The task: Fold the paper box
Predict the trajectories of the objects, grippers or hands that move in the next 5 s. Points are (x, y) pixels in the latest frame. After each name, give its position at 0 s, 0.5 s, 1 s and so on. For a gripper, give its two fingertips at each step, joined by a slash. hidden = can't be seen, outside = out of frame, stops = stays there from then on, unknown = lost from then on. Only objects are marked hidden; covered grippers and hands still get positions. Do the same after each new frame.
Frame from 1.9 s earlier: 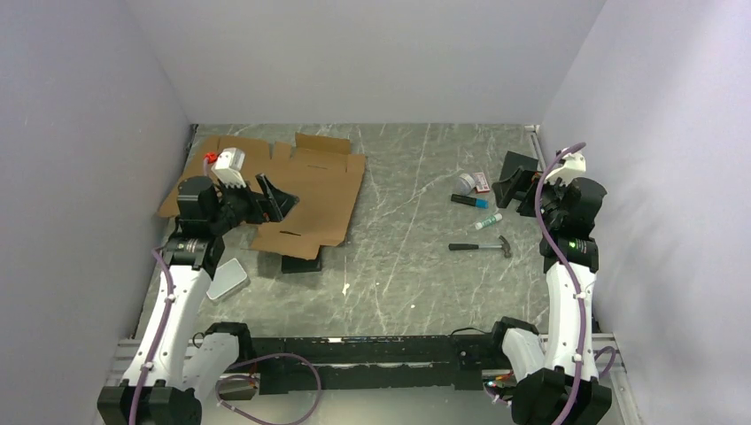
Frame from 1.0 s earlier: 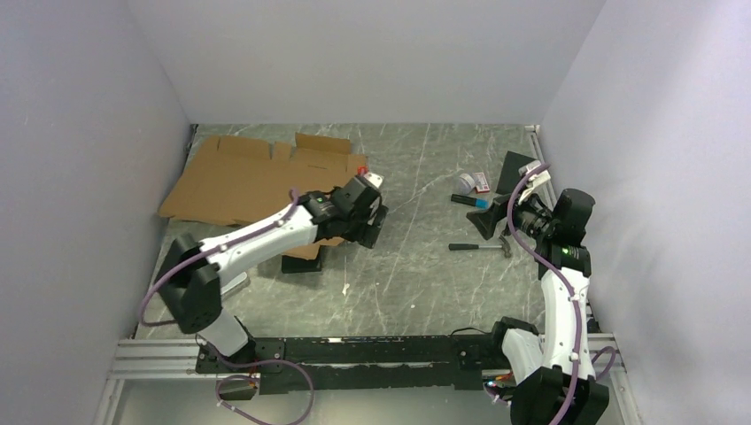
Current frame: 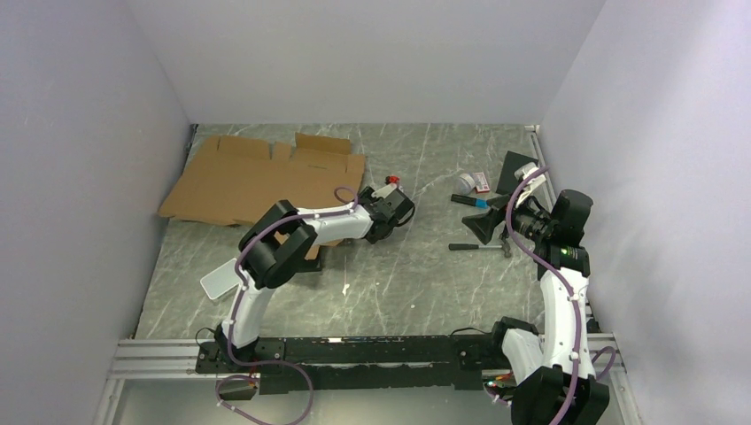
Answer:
brown cardboard box: (272, 190) (288, 197) (318, 207) (349, 218) (356, 221) (356, 221) (356, 221) (356, 221) (347, 203) (355, 195) (361, 201)
robot's left gripper: (344, 207)/(350, 212) (356, 199)/(356, 199) (405, 227)/(405, 227) (409, 247)/(415, 251) (383, 255)/(408, 267) (300, 234)/(326, 224) (273, 238)/(287, 219) (274, 222)/(279, 213) (272, 186)/(272, 186) (290, 178)/(290, 178) (301, 185)/(301, 185)
robot's right gripper: (464, 217)/(487, 201) (464, 217)/(486, 201) (459, 216)/(480, 205) (457, 214)/(479, 207) (458, 217)/(481, 208) (458, 218)/(480, 208) (457, 219)/(479, 208) (455, 220)/(477, 208) (454, 220)/(476, 208) (450, 224)/(471, 209) (440, 211)/(457, 195)

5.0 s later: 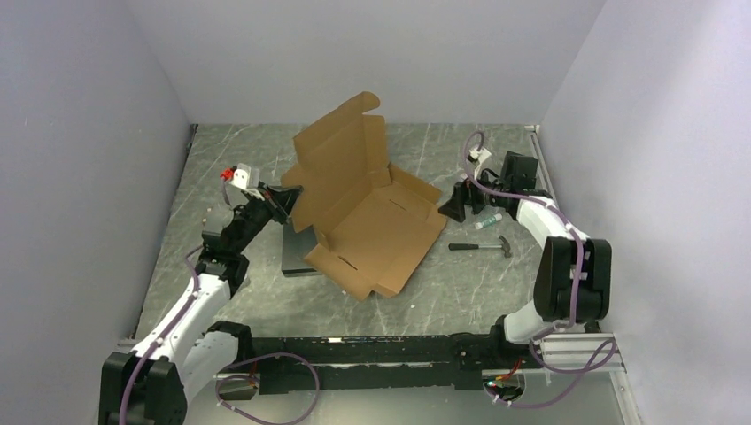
robot's left gripper: (301, 187)/(301, 187) (301, 193)/(301, 193) (300, 192)/(300, 192) (297, 188)/(297, 188) (297, 186)/(297, 186) (303, 192)/(305, 193) (302, 199)/(317, 206) (296, 190)/(317, 201) (297, 177)/(318, 180) (296, 153)/(313, 157) (307, 161)/(311, 163)
robot's right gripper: (439, 209)/(455, 194) (424, 191)/(438, 180) (428, 189)/(429, 188) (440, 184)/(440, 184) (445, 187)/(445, 187) (448, 187)/(448, 187) (449, 186)/(449, 186) (448, 187)/(448, 187) (448, 187)/(448, 187) stops

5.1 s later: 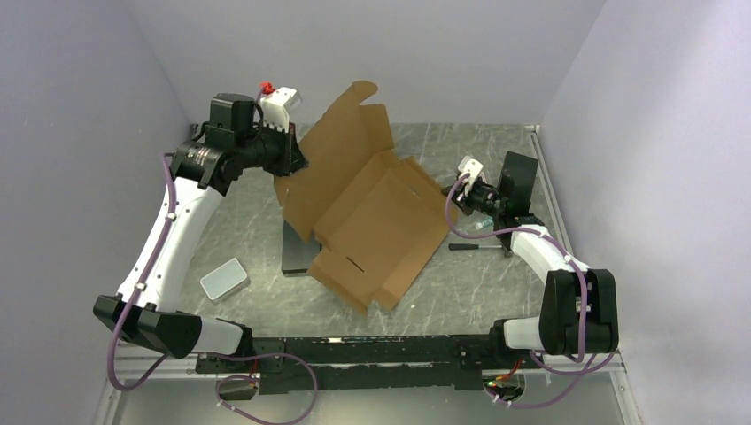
brown cardboard box: (361, 200) (363, 194) (364, 187) (366, 185) (368, 189) (370, 193) (373, 191) (374, 188) stops
robot's left gripper: (308, 163)/(308, 163) (308, 166)/(308, 166) (316, 162)/(316, 162) (324, 165)/(324, 165) stops
robot's right gripper: (443, 190)/(443, 190) (442, 188)/(442, 188) (445, 178)/(445, 178) (444, 179)/(445, 179) (443, 182)/(444, 182) (439, 194)/(446, 184) (454, 201)/(469, 183) (462, 201)/(477, 198) (448, 206)/(458, 207) (437, 202)/(442, 202) (433, 203)/(441, 203)

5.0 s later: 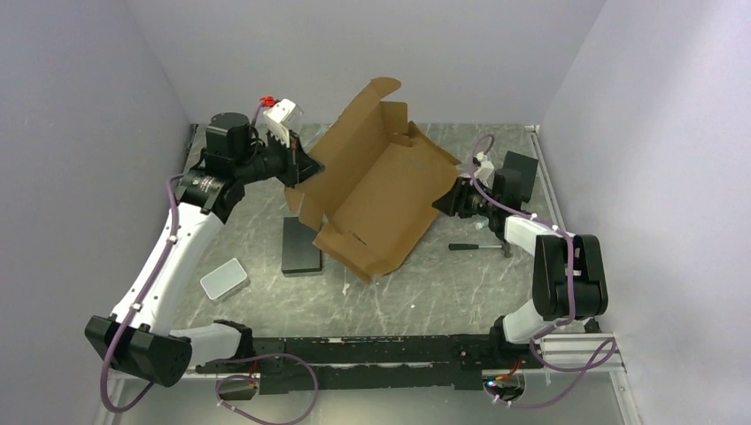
brown cardboard box: (371, 184) (372, 187) (377, 188) (377, 192) (374, 191) (370, 190) (367, 192) (365, 196) (363, 202) (367, 206) (376, 208)
robot's left gripper: (324, 166)/(324, 166) (328, 167)/(328, 167) (333, 163)/(333, 163) (333, 165)/(333, 165) (334, 165)/(334, 165) (341, 167)/(341, 167) (341, 178)/(341, 178) (339, 183)/(339, 183) stops
robot's right gripper: (433, 203)/(441, 203) (435, 204)/(446, 201) (445, 203)/(457, 198) (447, 205)/(457, 202) (451, 203)/(451, 203) (440, 198)/(440, 198) (437, 208)/(437, 207) (435, 209)/(435, 209) (430, 215)/(432, 212) (434, 215)/(447, 191) (423, 169)/(436, 143)

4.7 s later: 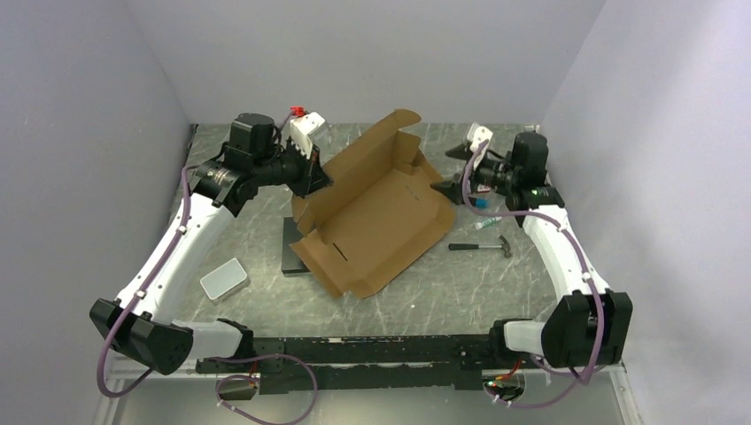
brown cardboard box: (372, 208) (379, 209) (386, 212) (392, 216) (392, 216) (392, 215) (392, 215) (392, 214) (392, 214) (386, 210) (382, 204)
robot's left gripper: (333, 181)/(333, 181) (338, 183)/(338, 183) (338, 183)/(341, 186) (313, 191)/(333, 213) (312, 193)/(324, 201) (314, 193)/(326, 202) (318, 195)/(325, 199) (321, 198)/(322, 199) (323, 196)/(324, 197) (320, 197)/(320, 197) (316, 188)/(316, 188)
robot's right gripper: (431, 184)/(446, 154) (417, 165)/(426, 146) (419, 150)/(419, 150) (420, 152)/(420, 152) (420, 152)/(420, 152) (421, 151)/(421, 151) (421, 151)/(421, 151) (420, 152)/(420, 151) (420, 151)/(420, 151) (417, 162)/(425, 144) (441, 179)/(457, 166)

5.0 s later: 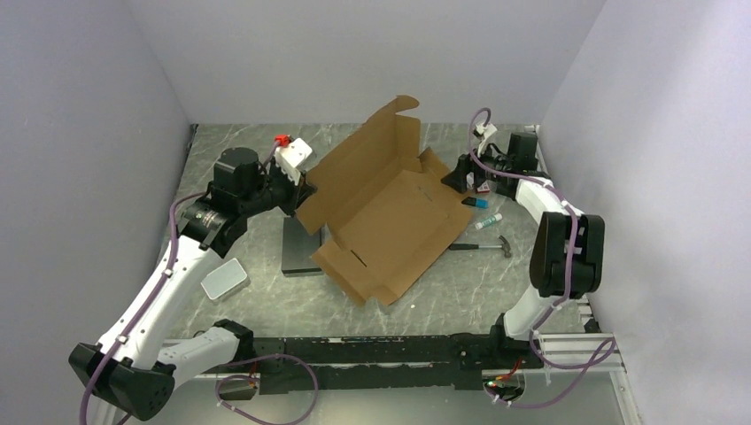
brown cardboard box: (383, 204) (383, 194) (373, 187) (372, 191) (371, 191) (371, 190) (371, 191) stops
robot's left gripper: (317, 188)/(317, 188) (315, 185)/(315, 185) (317, 163)/(317, 163) (326, 179)/(326, 179) (325, 179)/(325, 179) (323, 176)/(323, 176) (321, 174)/(321, 174) (318, 175)/(318, 175) (317, 176)/(317, 176) (314, 176)/(314, 176) (311, 173)/(311, 173)
robot's right gripper: (441, 179)/(457, 166) (449, 173)/(449, 173) (441, 157)/(441, 156) (433, 174)/(433, 174) (434, 179)/(434, 179) (434, 178)/(434, 178) (429, 178)/(429, 178) (428, 177)/(428, 177) stops

